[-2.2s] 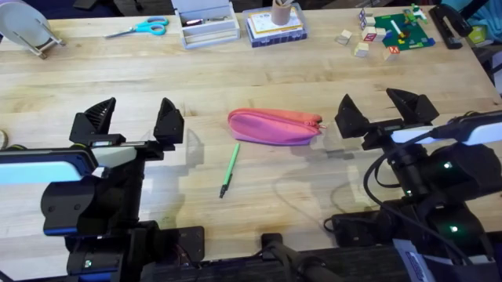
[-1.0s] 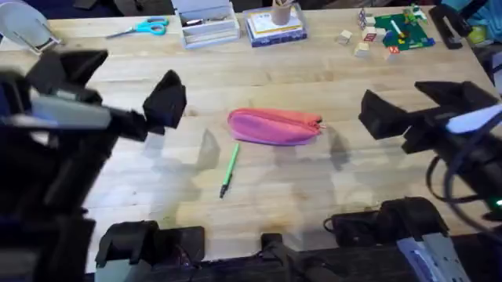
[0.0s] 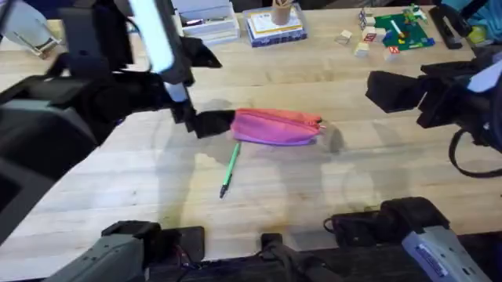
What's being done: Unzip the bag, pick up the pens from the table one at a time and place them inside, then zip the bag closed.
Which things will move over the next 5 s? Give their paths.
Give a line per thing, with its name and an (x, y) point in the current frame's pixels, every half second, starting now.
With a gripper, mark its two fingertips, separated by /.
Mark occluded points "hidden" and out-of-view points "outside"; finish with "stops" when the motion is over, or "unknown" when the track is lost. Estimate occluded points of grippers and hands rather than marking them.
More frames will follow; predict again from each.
robot's left gripper: (223, 66)/(236, 107) (240, 90)/(248, 125) (246, 96)/(252, 130) (244, 99)/(251, 132) (248, 114)/(248, 114) stops
robot's right gripper: (375, 70)/(424, 64) (375, 70)/(424, 64) (375, 70)/(424, 64) (375, 70)/(424, 64) (368, 85)/(414, 80) (341, 97)/(371, 102) (325, 103)/(341, 119) (312, 113)/(325, 127) (299, 108)/(309, 120) (301, 101)/(305, 116) (310, 74)/(312, 87)

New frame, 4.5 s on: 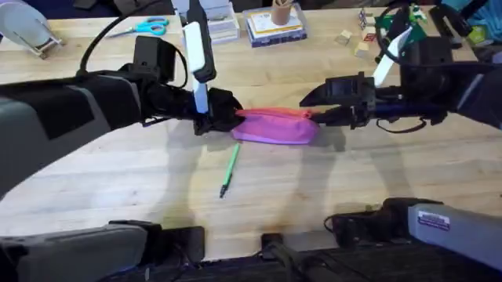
robot's right gripper: (301, 101)/(305, 116) (310, 74)/(312, 87) (314, 86)/(327, 95) (333, 97)/(350, 109) (332, 103)/(344, 115) (320, 107)/(327, 124) (307, 100)/(309, 117) (313, 89)/(308, 114) (315, 71)/(321, 90) (302, 86)/(328, 91) (298, 90)/(328, 99)

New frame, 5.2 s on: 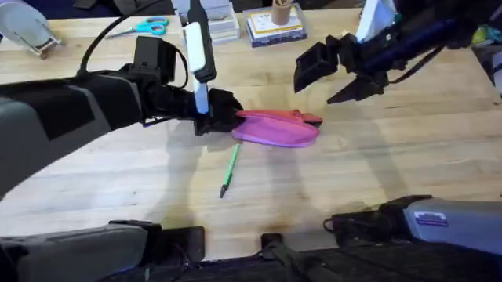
robot's left gripper: (247, 114)/(247, 114) (247, 115)/(247, 115) (247, 115)/(247, 115) (247, 115)/(247, 115) (247, 115)/(247, 115) (248, 114)/(248, 114) (247, 115)/(247, 115) (246, 114)/(246, 114) (246, 114)/(246, 114) (245, 104)/(249, 125) (241, 98)/(248, 131)
robot's right gripper: (296, 87)/(327, 98) (284, 97)/(319, 103) (278, 111)/(306, 117) (294, 117)/(294, 117) (295, 105)/(295, 105) (302, 90)/(302, 90) (260, 96)/(260, 96) (232, 98)/(232, 98) (229, 98)/(263, 90) (262, 73)/(296, 63) (267, 87)/(297, 67)

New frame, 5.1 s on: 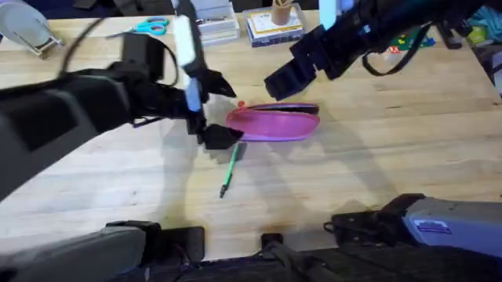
robot's left gripper: (237, 95)/(245, 128) (197, 72)/(216, 111) stops
robot's right gripper: (269, 88)/(298, 66) (281, 87)/(298, 46) (290, 85)/(294, 68) (289, 96)/(289, 95) (283, 107)/(283, 107) (275, 108)/(275, 108) (272, 121)/(272, 113) (271, 131)/(272, 103) (272, 130)/(273, 102) (277, 120)/(281, 88) (286, 105)/(293, 62)

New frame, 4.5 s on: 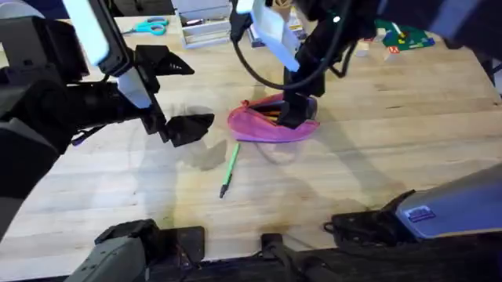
robot's left gripper: (194, 71)/(214, 110) (194, 71)/(214, 110) (194, 71)/(214, 110) (193, 72)/(214, 110) (202, 70)/(227, 107) (221, 107)/(254, 134) (210, 130)/(245, 149) (214, 146)/(248, 158) (224, 155)/(257, 166) (224, 157)/(258, 167) (230, 159)/(251, 166)
robot's right gripper: (277, 120)/(281, 88) (286, 105)/(293, 62) (302, 101)/(317, 50) (327, 109)/(352, 68) (330, 114)/(361, 84) stops

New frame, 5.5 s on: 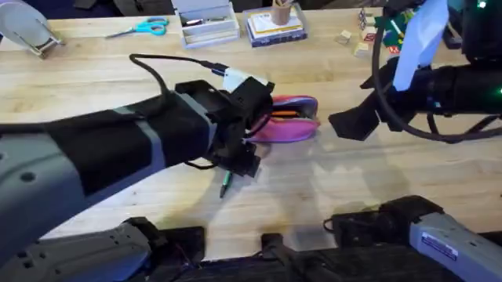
green pen with black tip: (230, 170) (231, 170) (230, 171) (239, 155) (263, 115) (289, 82) (303, 87) (291, 102) (284, 110) (280, 119) (281, 119)
robot's left gripper: (227, 160)/(243, 166) (234, 163)/(240, 165) (236, 163)/(236, 163) (238, 159)/(238, 159) (269, 104)/(269, 105) (302, 69)/(302, 69) (315, 85)/(315, 85) (298, 98)/(298, 98) (293, 111)/(293, 111) (280, 113)/(285, 121) (275, 99)/(293, 128)

